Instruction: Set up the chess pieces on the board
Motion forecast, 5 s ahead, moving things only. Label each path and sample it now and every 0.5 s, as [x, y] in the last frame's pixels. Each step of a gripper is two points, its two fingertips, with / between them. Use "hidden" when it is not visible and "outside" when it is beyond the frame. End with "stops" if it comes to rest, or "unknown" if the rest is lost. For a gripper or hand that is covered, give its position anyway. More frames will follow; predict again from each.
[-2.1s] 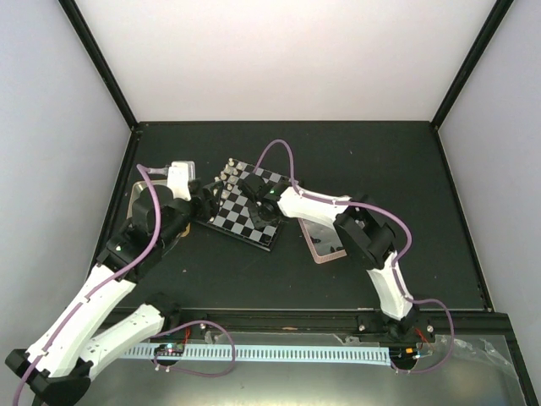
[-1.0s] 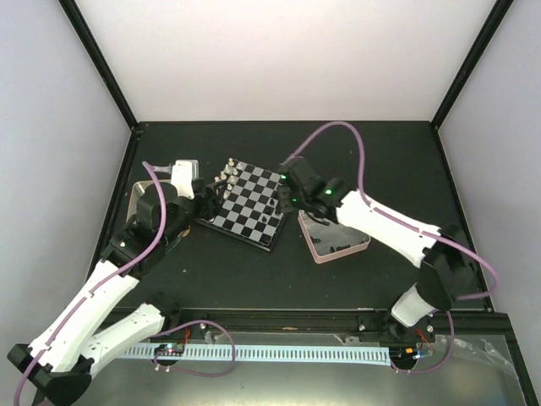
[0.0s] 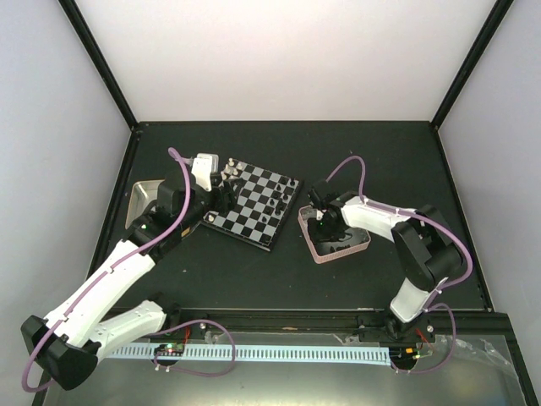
black chess piece: [332, 250] [332, 250] [332, 250] [332, 250] [332, 250] [332, 249] [342, 244] [353, 238] stops
black chess pawn: [339, 249] [339, 249] [339, 249] [339, 249] [339, 249] [339, 248] [349, 240] [359, 233] [357, 234] hidden hidden
black chess piece: [346, 247] [346, 247] [346, 247] [346, 247] [346, 247] [346, 246] [354, 238] stops
right gripper: [314, 239]/[315, 231] [316, 240]/[317, 232] [317, 239]/[318, 231] [318, 238]/[319, 230] [315, 229]/[317, 221] [315, 213]/[319, 207] [313, 205]/[318, 200] [310, 219]/[312, 212] [313, 228]/[312, 219] [341, 231]/[345, 228] [349, 230]/[356, 232]

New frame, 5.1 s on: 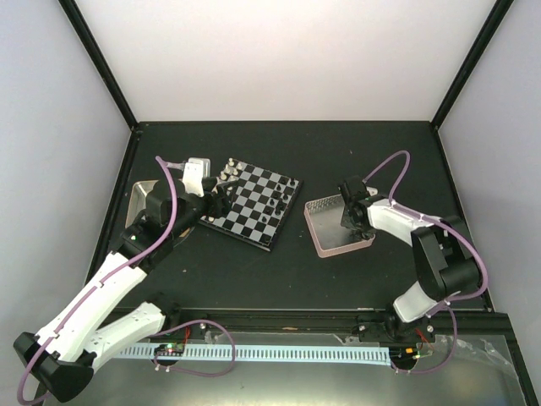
black chess piece: [355, 234] [356, 233] [344, 224] [311, 210] [290, 209] [288, 210] [287, 211] hidden hidden hidden hidden
left gripper: [238, 180]/[232, 200] [242, 184]/[236, 203] [255, 195]/[249, 212] [282, 218]/[275, 233] [290, 212]/[286, 224] [289, 210]/[286, 217] [287, 211]/[284, 215] [275, 220]/[271, 223] [270, 226]/[266, 227] stops
right gripper: [349, 229]/[357, 232] [352, 230]/[358, 231] [343, 224]/[347, 222] [312, 211]/[313, 206] [290, 211]/[290, 206] [289, 211]/[289, 206] [298, 219]/[294, 203] [320, 218]/[317, 204] [332, 220]/[330, 205] stops

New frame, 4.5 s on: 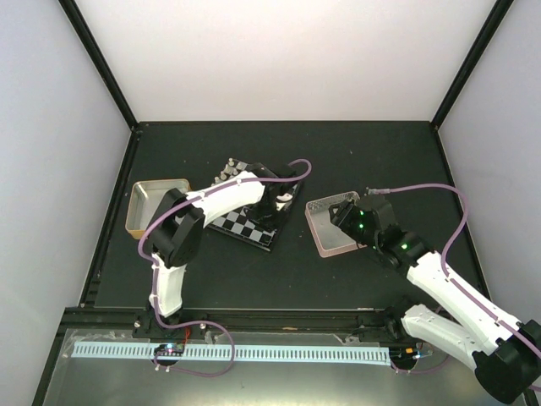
black chess pawn: hidden hidden hidden hidden hidden [357, 227] [356, 226] [354, 224] hidden hidden [329, 230]
left gripper: [271, 226]/[267, 228] [272, 226]/[266, 227] [273, 226]/[265, 226] [274, 220]/[263, 220] [269, 199]/[265, 211] [266, 198]/[262, 211] [265, 198]/[260, 211] [265, 198]/[260, 211] [265, 200]/[260, 212] [271, 204]/[266, 215] [271, 204]/[266, 215]
right gripper: [332, 221]/[330, 206] [332, 221]/[330, 207] [332, 221]/[330, 208] [335, 223]/[336, 213] [343, 227]/[352, 230] [349, 228]/[358, 228] [351, 228]/[361, 226] [347, 223]/[356, 222] [331, 214]/[337, 214] [322, 218]/[324, 212] [326, 225]/[331, 226]

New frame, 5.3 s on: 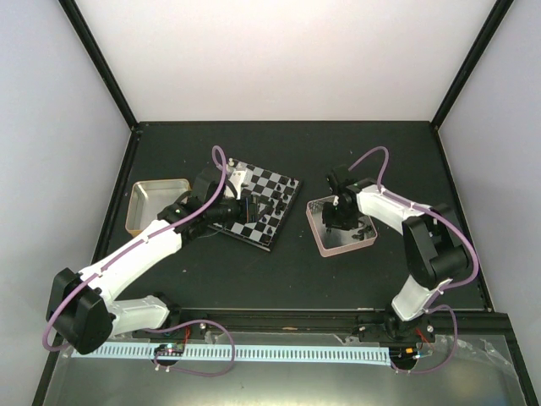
black chess pawn: [329, 230] hidden hidden hidden hidden hidden hidden hidden [354, 210] stops
left gripper: [271, 204]/[266, 215] [271, 204]/[266, 215] [243, 200]/[237, 215] [224, 199]/[222, 216] [211, 199]/[212, 217] [210, 199]/[211, 217] [212, 199]/[213, 217] [218, 198]/[216, 215] stops
right gripper: [326, 226]/[331, 227] [324, 226]/[330, 228] [290, 212]/[294, 209] [268, 222]/[272, 220] [251, 229]/[256, 227] [252, 223]/[257, 220] [278, 213]/[283, 212] [337, 208]/[344, 210] [349, 207]/[357, 209] [351, 206]/[356, 207] [340, 207]/[344, 208]

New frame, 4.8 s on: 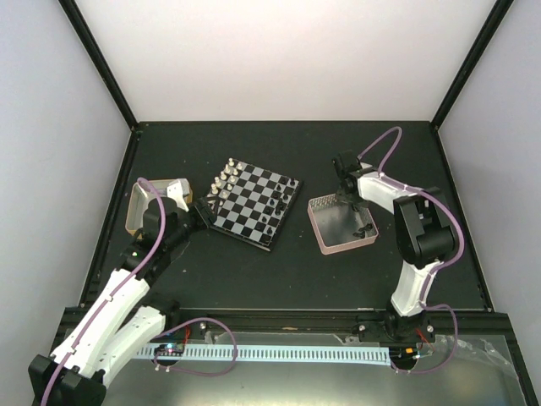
black chess pawn: [354, 208] hidden hidden hidden hidden [257, 234] stops
black chess piece: [357, 234] [357, 234] hidden hidden hidden hidden hidden hidden [358, 234] [363, 227] [363, 225]
left gripper: [220, 198]/[216, 215] [217, 198]/[216, 215] [209, 194]/[210, 213] [202, 193]/[204, 212] [198, 193]/[201, 212] [199, 193]/[202, 212] [202, 193]/[204, 212] [206, 193]/[207, 213] [211, 193]/[210, 213] stops
right gripper: [352, 206]/[356, 207] [316, 208]/[321, 208] [261, 228]/[266, 227] [251, 240]/[256, 237] [252, 242]/[257, 238] [256, 231]/[263, 228] [274, 216]/[280, 216] [298, 205]/[306, 206] [321, 195]/[329, 198] [324, 196]/[331, 200] [338, 206]/[346, 210]

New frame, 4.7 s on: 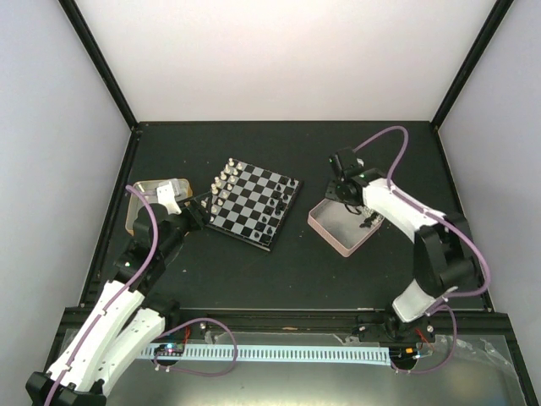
black chess piece: [363, 225] [363, 225] [362, 224] [360, 223] [358, 222] [349, 222] [333, 220] [327, 219] stops
left gripper: [211, 193]/[210, 213] [211, 193]/[210, 213] [211, 193]/[210, 213] [211, 193]/[210, 213] [211, 193]/[210, 213] [220, 195]/[217, 212] [259, 208]/[253, 224] [309, 228]/[300, 241] [330, 217]/[324, 229] [330, 216]/[325, 225] [327, 214]/[325, 219]
right gripper: [327, 198]/[335, 201] [347, 214]/[356, 218] [355, 220]/[364, 223] [354, 220]/[362, 222] [354, 220]/[359, 221] [347, 218]/[351, 219] [334, 217]/[334, 213] [327, 220]/[328, 213] stops

